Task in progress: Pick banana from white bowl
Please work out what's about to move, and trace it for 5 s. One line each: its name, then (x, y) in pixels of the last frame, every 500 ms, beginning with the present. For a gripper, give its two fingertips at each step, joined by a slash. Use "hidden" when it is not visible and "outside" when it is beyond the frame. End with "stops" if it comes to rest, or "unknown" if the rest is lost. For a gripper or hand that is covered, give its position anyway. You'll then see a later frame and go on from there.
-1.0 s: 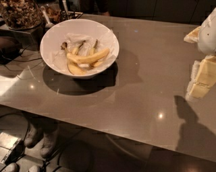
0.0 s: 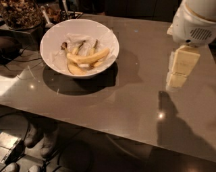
robot gripper with cream fingers: (172, 89)/(168, 32) (157, 81)/(153, 28) (142, 73)/(138, 23) (124, 66)/(120, 19) (108, 59)/(105, 17) (99, 59)/(97, 20) (91, 61)/(89, 24) (88, 65)/(86, 30) (87, 69)/(85, 36) (89, 67)/(87, 49) (90, 66)/(89, 56)

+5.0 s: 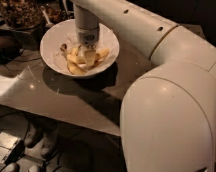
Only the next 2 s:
yellow banana: (86, 58) (89, 56) (90, 56) (97, 61) (109, 70)
robot gripper with cream fingers: (90, 66)/(89, 56) (93, 66)/(92, 55) (95, 66)/(94, 55) (100, 73)/(100, 61) (110, 84)/(111, 71)

